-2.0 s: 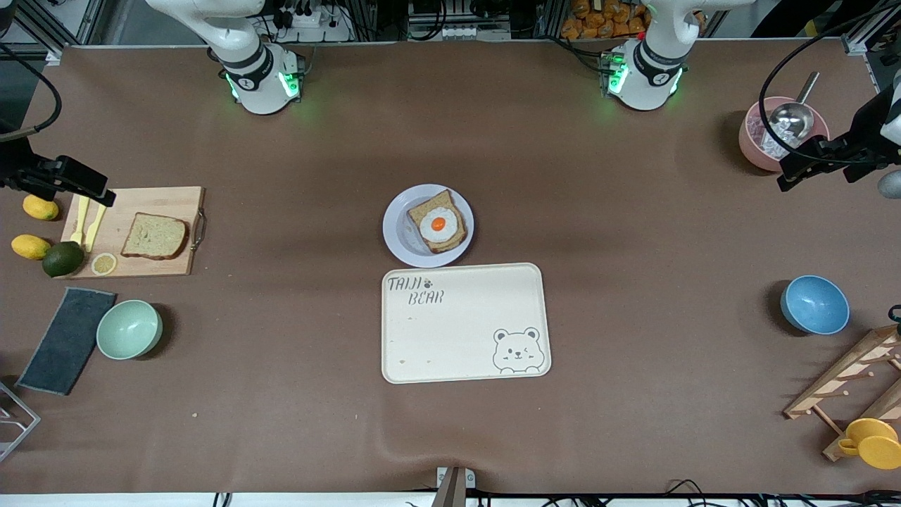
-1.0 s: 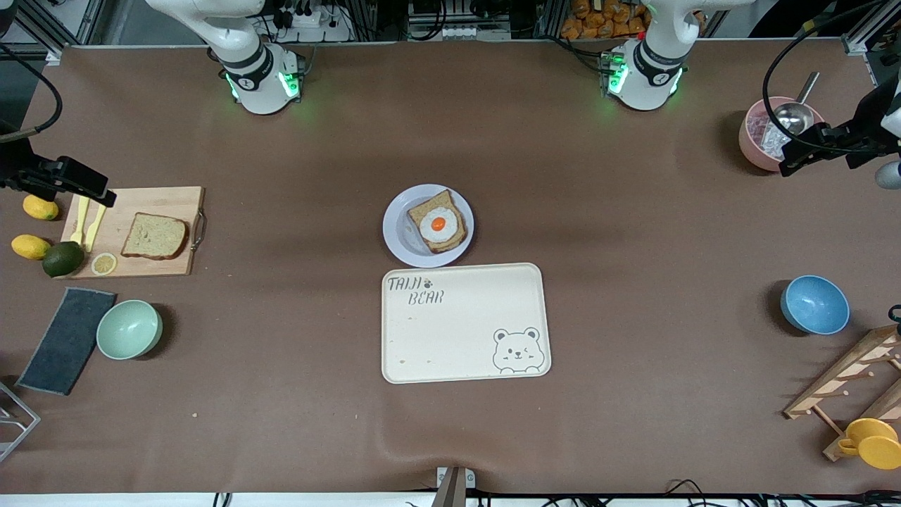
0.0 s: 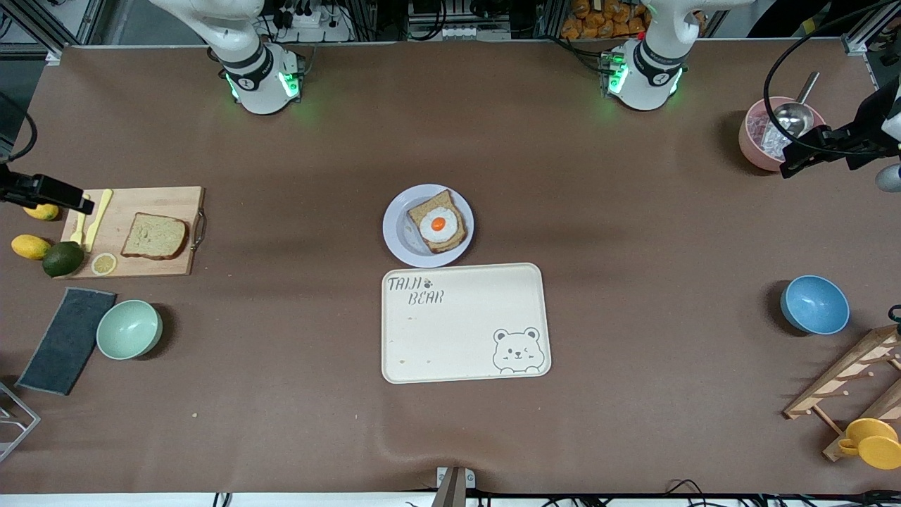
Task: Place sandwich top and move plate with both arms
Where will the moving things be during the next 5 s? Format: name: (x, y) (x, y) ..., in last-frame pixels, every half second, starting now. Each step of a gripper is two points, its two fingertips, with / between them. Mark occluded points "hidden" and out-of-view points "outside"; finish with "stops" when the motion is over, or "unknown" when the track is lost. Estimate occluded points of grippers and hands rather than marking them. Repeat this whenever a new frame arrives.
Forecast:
plain bread slice: (155, 237) (155, 237) (155, 237) (155, 237) (155, 237) (155, 237) (155, 237) (156, 237) (154, 237) (152, 238) (175, 243)
robot's right gripper: (39, 203)/(90, 208) (33, 220)/(75, 226) (40, 237)/(73, 243) (85, 241)/(108, 245) (102, 243)/(122, 244) (112, 240)/(128, 240) (121, 240)/(135, 240) (129, 242)/(130, 241) (129, 241)/(130, 241) (115, 242)/(115, 242) (131, 248)/(132, 248)

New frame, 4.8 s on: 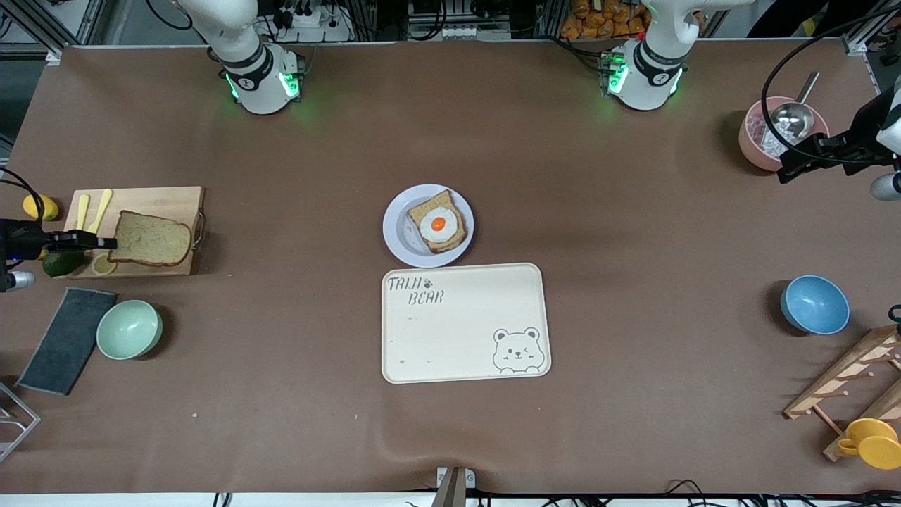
plain bread slice: (151, 239) (207, 248) (286, 247) (363, 241) (401, 233) (422, 227) (431, 226) stops
robot's left gripper: (783, 178)/(842, 170) (785, 179)/(846, 171) (798, 177)/(860, 170) (799, 177)/(861, 170) (799, 177)/(860, 170) (795, 178)/(856, 172) (795, 179)/(856, 172) (802, 174)/(863, 167) (809, 168)/(872, 161) stops
robot's right gripper: (114, 244)/(114, 243) (167, 255)/(168, 255) (252, 254)/(252, 254) (337, 248)/(338, 248) (377, 237)/(378, 237) (396, 230)/(397, 230) (405, 228)/(407, 228) (392, 230)/(410, 229) (355, 241)/(382, 242) (263, 250)/(295, 248) (190, 254)/(230, 251)

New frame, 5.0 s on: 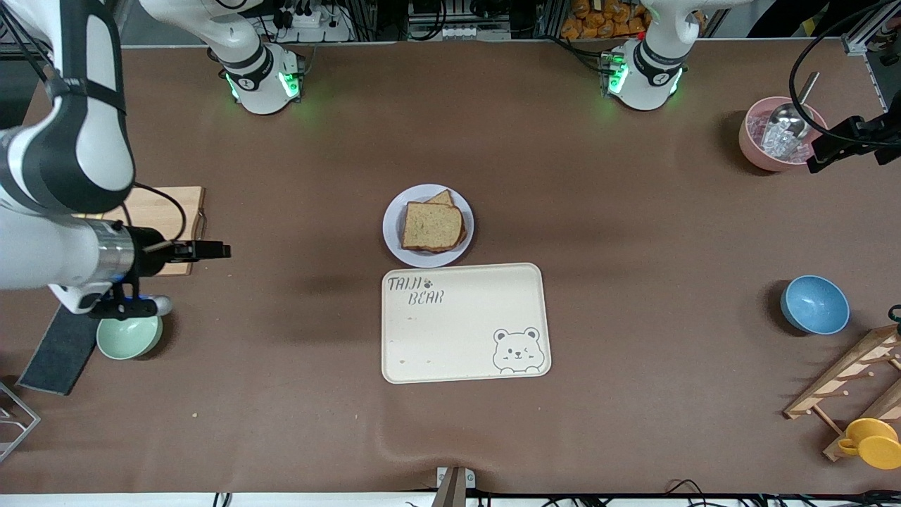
robot's left gripper: (812, 168)/(875, 160) (808, 170)/(869, 162) (785, 179)/(842, 174) (751, 181)/(794, 178) (725, 183)/(755, 180) (700, 180)/(720, 176) (662, 182)/(674, 182) (623, 192)/(631, 198) (587, 198)/(592, 210) (556, 206)/(559, 218) (533, 211)/(535, 223)
robot's right gripper: (187, 254)/(228, 250) (89, 237)/(137, 227) (37, 147)/(97, 138) (29, 139)/(91, 131) (33, 146)/(94, 139) (14, 149)/(79, 145) (19, 153)/(84, 149) (27, 162)/(91, 157) (42, 180)/(103, 176) stops

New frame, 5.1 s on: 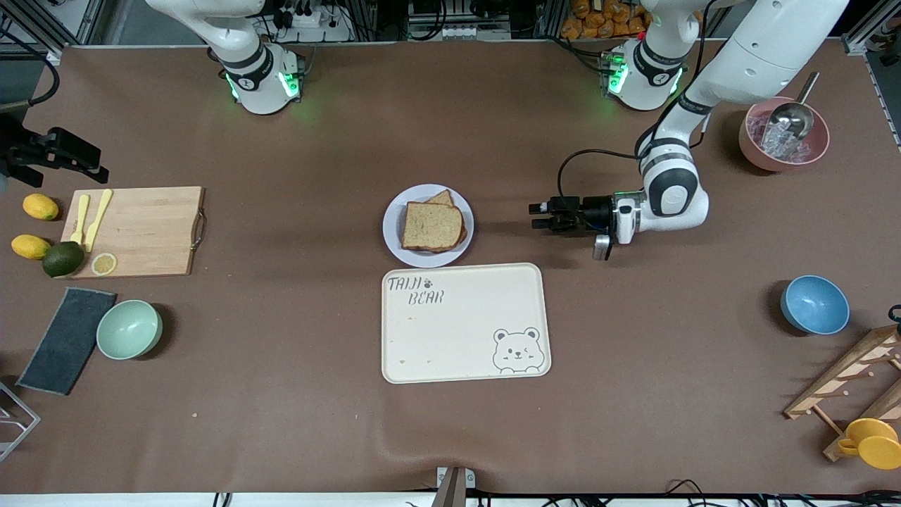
robot's left gripper: (529, 211)/(532, 224) (514, 211)/(517, 225) (498, 211)/(503, 226) (483, 213)/(488, 225) (478, 217)/(483, 226) (475, 220)/(479, 227) (469, 220)/(473, 227) stops

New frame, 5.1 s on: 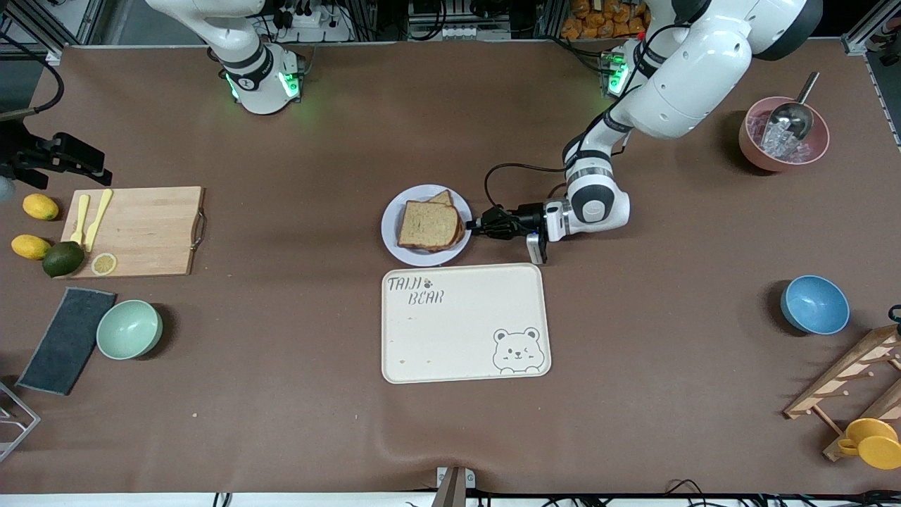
plain bread slice: (428, 225) (427, 223) (427, 224) (427, 227) (428, 230) (434, 234) (466, 267) (491, 294) (502, 313) (503, 321) (496, 318)
round white plate: (427, 225) (427, 225) (427, 226) (427, 229) (428, 231) (432, 235) (461, 267) (485, 294) (495, 312) stops
bread slice with fried egg: (436, 223) (436, 223) (436, 224) (437, 225) (438, 226) (443, 231) (472, 260) (495, 285) (504, 303) (505, 311) (499, 309)
robot's left gripper: (466, 226)/(467, 228) (466, 227)/(467, 228) (466, 228)/(467, 229) (467, 230)/(467, 230) (470, 230)/(470, 231) (474, 230)/(474, 231) (508, 258)/(508, 259) (532, 280)/(532, 280) (543, 297)/(543, 298) (541, 303)/(541, 303) (534, 301)/(534, 302)

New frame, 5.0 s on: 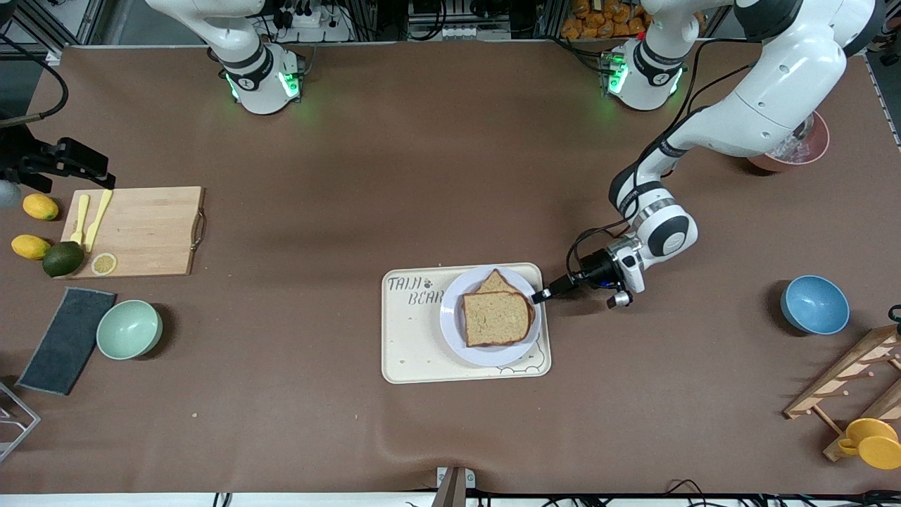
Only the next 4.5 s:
robot's left gripper: (534, 301)/(534, 301) (527, 301)/(527, 301) (533, 304)/(533, 304) (534, 304)/(534, 305) (536, 306)/(537, 306) (538, 306)/(538, 306) (545, 305)/(545, 305) (562, 308)/(563, 308) (596, 314)/(597, 314) (622, 314)/(625, 314)

